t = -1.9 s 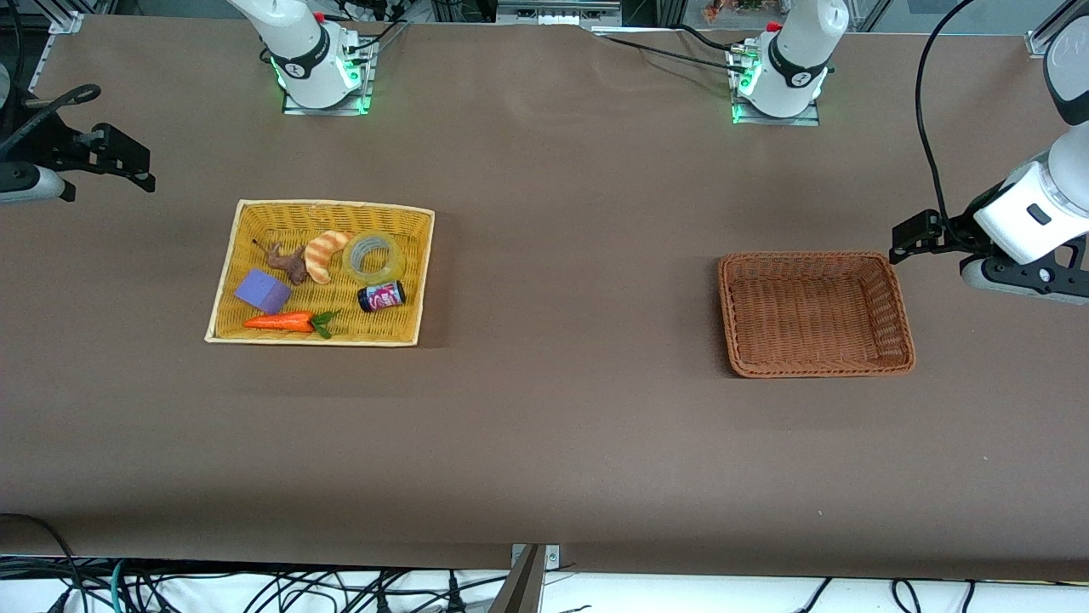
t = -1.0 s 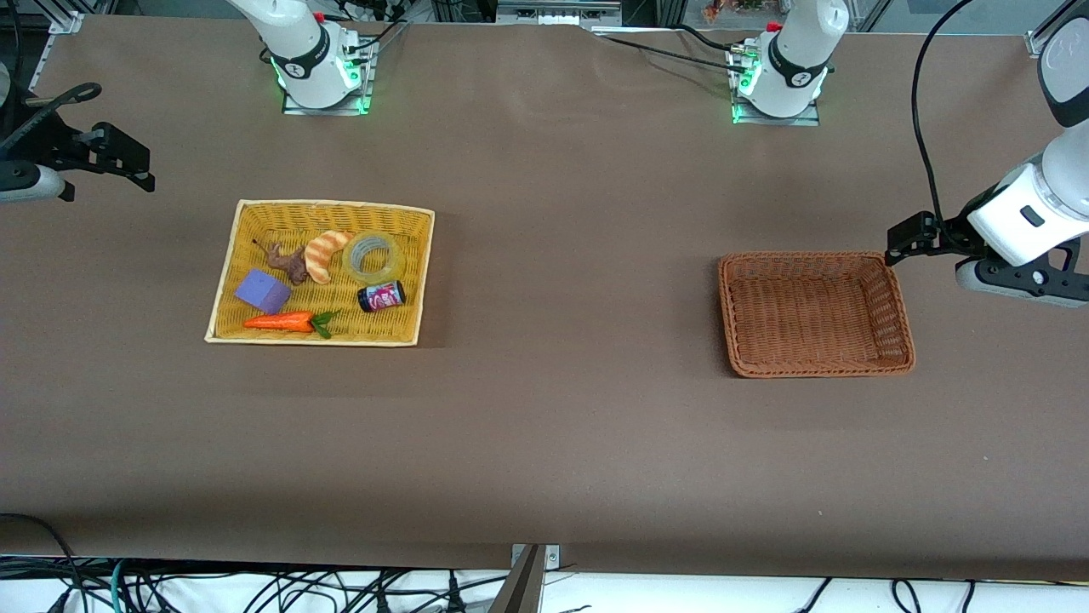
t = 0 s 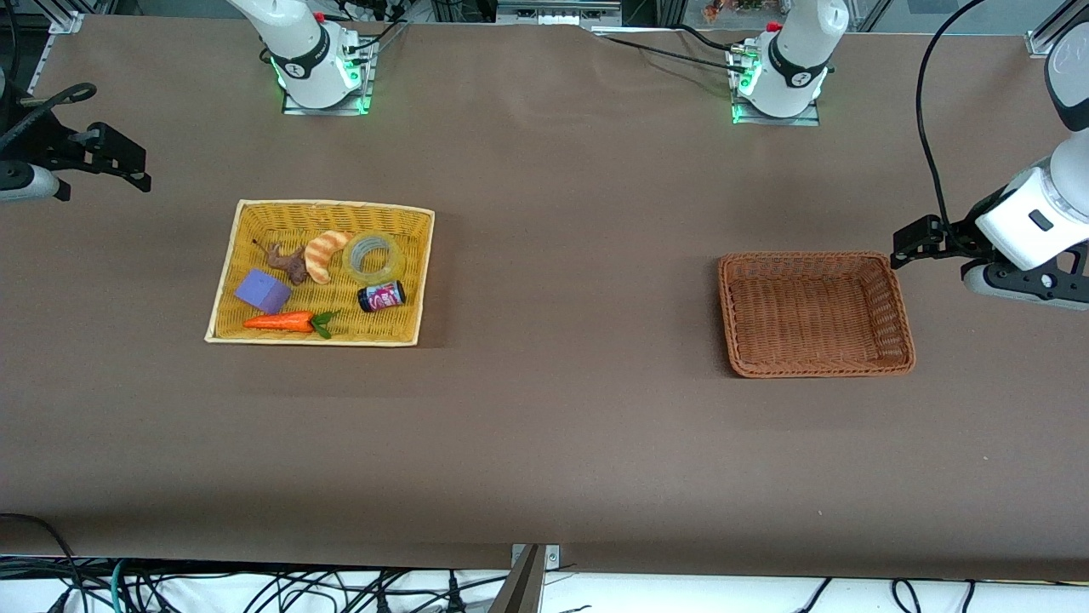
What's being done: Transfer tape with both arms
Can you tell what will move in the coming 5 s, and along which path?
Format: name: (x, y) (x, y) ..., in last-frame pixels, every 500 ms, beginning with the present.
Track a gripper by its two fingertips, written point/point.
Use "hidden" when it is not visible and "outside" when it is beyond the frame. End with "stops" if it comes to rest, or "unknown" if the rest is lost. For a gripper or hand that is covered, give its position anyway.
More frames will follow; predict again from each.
yellow tape roll: (373, 257) (373, 257) (373, 257) (373, 257) (373, 257) (373, 257) (373, 257) (373, 257) (376, 259) (379, 262) (400, 263)
robot's right gripper: (72, 194)/(146, 186) (72, 194)/(146, 186) (76, 194)/(149, 185) (119, 200)/(189, 188) (235, 238)/(294, 230) (290, 251)/(339, 244) (314, 262)/(359, 255) (337, 261)/(378, 255) (348, 261)/(367, 259) (347, 266)/(357, 264) (356, 260)/(367, 259)

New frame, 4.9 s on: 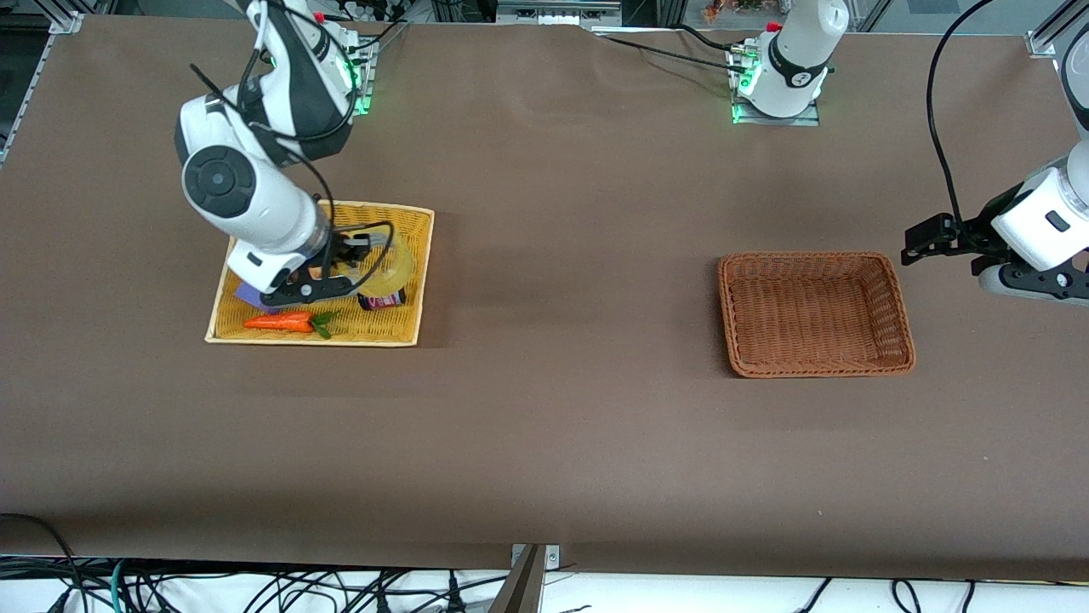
yellow tape roll: (381, 264) (480, 257) (579, 251) (610, 253) (605, 259) (601, 266) (601, 266) (601, 266) (601, 266) (601, 266) hidden
robot's left gripper: (905, 258)/(970, 267) (905, 258)/(969, 268) (901, 258)/(966, 268) (893, 258)/(956, 267) (873, 259)/(934, 270) (791, 242)/(846, 261) (660, 231)/(705, 258) (601, 246)/(635, 275) (602, 267)/(625, 292) (619, 278)/(625, 286) (691, 253)/(699, 261)
robot's right gripper: (339, 264)/(350, 262) (481, 243)/(493, 244) (581, 240)/(591, 241) (577, 250)/(587, 252) (558, 264)/(590, 269) (450, 292)/(503, 301) (263, 275)/(326, 270) (145, 209)/(211, 202) (124, 199)/(192, 192) (106, 206)/(178, 201) (104, 208)/(175, 204)

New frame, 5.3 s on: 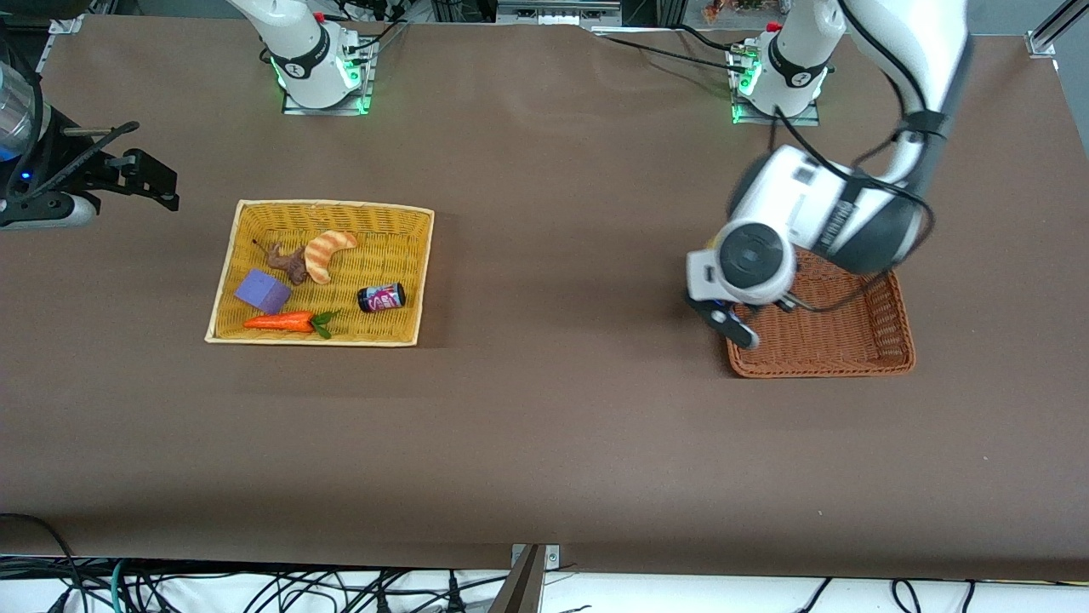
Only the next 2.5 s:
yellow tape roll: hidden (789, 312) (800, 335) stops
robot's left gripper: (756, 280)/(766, 288) (809, 335)/(817, 344) (801, 340)/(817, 367) (812, 305)/(852, 351) (822, 293)/(882, 325) (838, 275)/(903, 282)

